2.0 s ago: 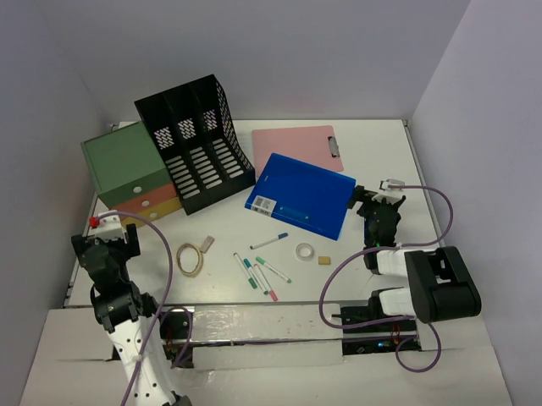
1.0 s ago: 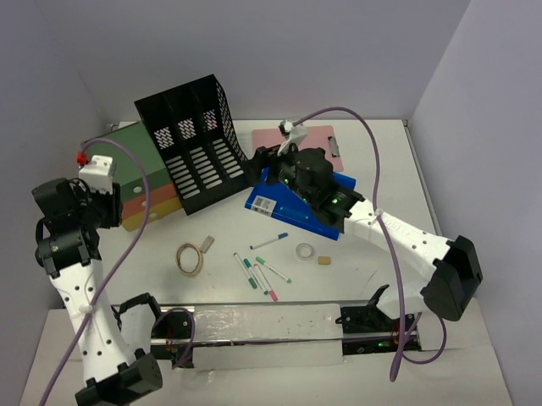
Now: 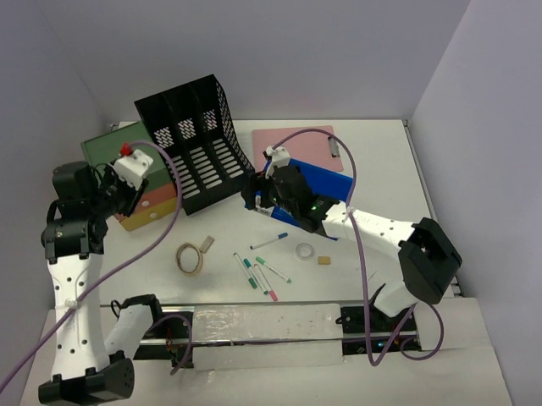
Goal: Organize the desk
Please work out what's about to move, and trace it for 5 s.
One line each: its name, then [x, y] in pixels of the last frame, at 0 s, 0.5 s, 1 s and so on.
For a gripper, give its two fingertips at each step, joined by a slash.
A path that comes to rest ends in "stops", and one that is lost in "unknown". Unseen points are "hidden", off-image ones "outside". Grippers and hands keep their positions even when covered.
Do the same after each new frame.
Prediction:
green drawer: [135, 185] [135, 185] [135, 185] [135, 185] [135, 185] [135, 185] [133, 184] [133, 184] [140, 191] [145, 197] [149, 200]
robot's left gripper: [133, 183]/[143, 190] [83, 180]/[99, 179] [70, 178]/[86, 174] [75, 181]/[90, 177] [78, 181]/[92, 176] [81, 183]/[95, 178] stops
robot's right gripper: [242, 193]/[264, 186] [167, 190]/[188, 180] [129, 195]/[150, 189] [132, 196]/[147, 198] [131, 186]/[143, 191] [131, 186]/[140, 190] [133, 186]/[138, 189] [134, 187]/[137, 189] [143, 195]/[146, 197] [155, 208]/[159, 210] [159, 213]/[169, 218]

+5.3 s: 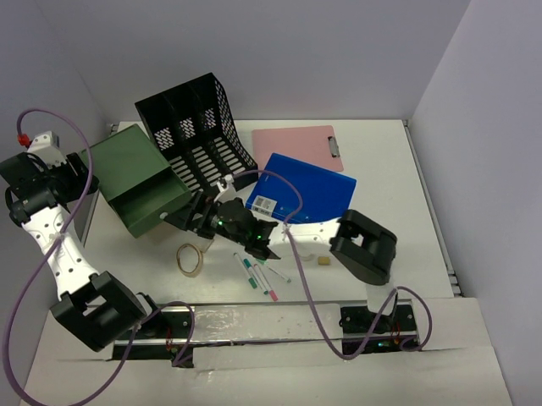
yellow eraser: [324, 261] [324, 261] [324, 261] [324, 261] [324, 261] [322, 261] hidden hidden [236, 169] [226, 174] [209, 187]
robot's left gripper: [78, 185]/[97, 179] [78, 184]/[101, 178] [83, 182]/[108, 178] [87, 186]/[112, 184] [87, 186]/[112, 184] [89, 189]/[113, 185] [88, 189]/[113, 186] [86, 185]/[111, 183] [127, 153]/[146, 163] [174, 172]/[192, 198] [172, 176]/[189, 204]
robot's right gripper: [167, 218]/[185, 224] [251, 193]/[277, 184] [319, 234]/[341, 237] [324, 256]/[344, 260] [320, 256]/[339, 259] [315, 261]/[333, 262] [322, 260]/[323, 260] [291, 193]/[294, 192] [216, 159]/[219, 159] [204, 164]/[206, 164] [178, 191]/[180, 190]

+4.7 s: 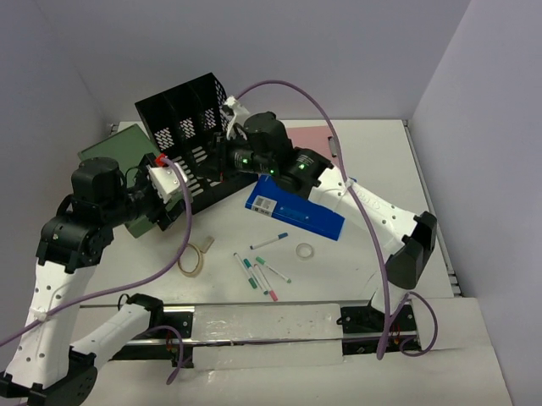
yellow eraser: [221, 176] [202, 192] [201, 190] hidden hidden hidden hidden hidden [168, 178] stops
robot's left gripper: [172, 177]/[190, 204] [173, 178]/[189, 205] [179, 189]/[183, 196] [172, 192]/[177, 198] [161, 191]/[166, 196] [144, 186]/[153, 193] [142, 186]/[158, 198] [128, 174]/[150, 184] [129, 184]/[151, 193] stops
robot's right gripper: [196, 172]/[198, 171] [174, 194]/[176, 193] [170, 193]/[172, 192] [170, 192]/[186, 186] [208, 165]/[224, 164] [212, 174]/[228, 172] [221, 180]/[238, 177] [284, 233]/[299, 230] [240, 236]/[258, 228] [205, 244]/[219, 229] [198, 249]/[212, 234]

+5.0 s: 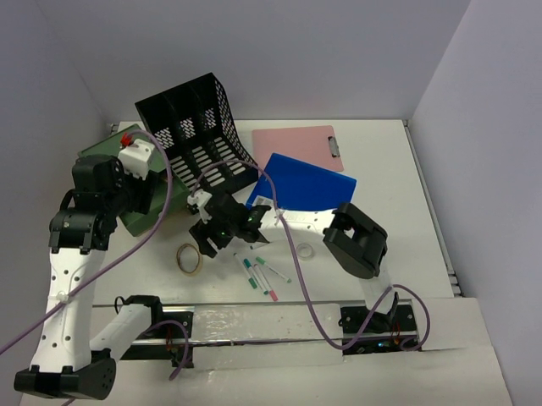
grey-beige eraser: [207, 244] [207, 244] [207, 244] [207, 244] [207, 244] [207, 244] [206, 244] [216, 245] [237, 225] [240, 200] [234, 181]
robot's left gripper: [130, 184]/[151, 192] [126, 182]/[147, 190] [120, 179]/[144, 187] [117, 176]/[142, 184] [119, 169]/[144, 177] [129, 167]/[152, 177] [125, 166]/[149, 175] [126, 166]/[150, 175] [151, 175]/[171, 188] [183, 185]/[198, 202] [217, 191]/[225, 202]
robot's right gripper: [200, 251]/[213, 235] [195, 235]/[215, 238] [202, 234]/[220, 245] [205, 238]/[223, 248] [205, 238]/[222, 248] [207, 235]/[218, 242] [209, 239]/[213, 241] [218, 237]/[222, 239] [240, 217]/[244, 220] [244, 191]/[247, 193] [239, 171]/[243, 174]

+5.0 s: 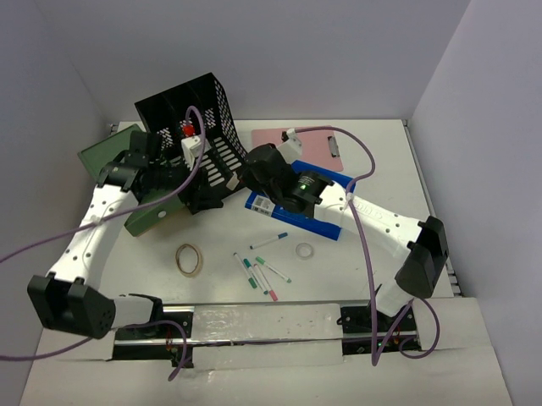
green drawer: [150, 201] [150, 201] [150, 201] [150, 201] [150, 201] [150, 201] [150, 201] [150, 201] [146, 198] [141, 190] [140, 186]
grey-beige eraser: [234, 181] [230, 179] [228, 177] [206, 164] hidden hidden hidden [155, 203] [151, 198] hidden hidden
robot's left gripper: [215, 192]/[223, 204] [223, 183]/[231, 193] [227, 183]/[228, 184] [212, 173]/[212, 173] [157, 191]/[157, 191] [142, 186]/[157, 200] [102, 161]/[128, 173] [67, 170]/[94, 174] [74, 172]/[99, 176] [78, 169]/[102, 173] [80, 168]/[103, 172]
robot's right gripper: [240, 171]/[243, 174] [235, 171]/[238, 173] [229, 171]/[233, 173] [224, 166]/[240, 176] [229, 175]/[250, 183] [225, 179]/[247, 184] [195, 188]/[211, 187] [169, 215]/[182, 216] [155, 206]/[168, 209] [147, 192]/[160, 197] [146, 186]/[158, 193]

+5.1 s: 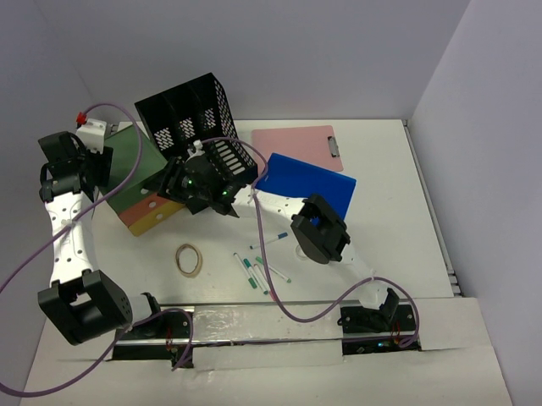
robot's right gripper: [146, 186]/[158, 193] [165, 204]/[176, 212] [149, 195]/[158, 203] [149, 202]/[157, 209] [146, 202]/[153, 208] [147, 201]/[153, 206] [149, 202]/[153, 205] [151, 204]/[154, 206] [157, 211]/[159, 213] [169, 225]/[169, 225] [168, 219]/[168, 219]

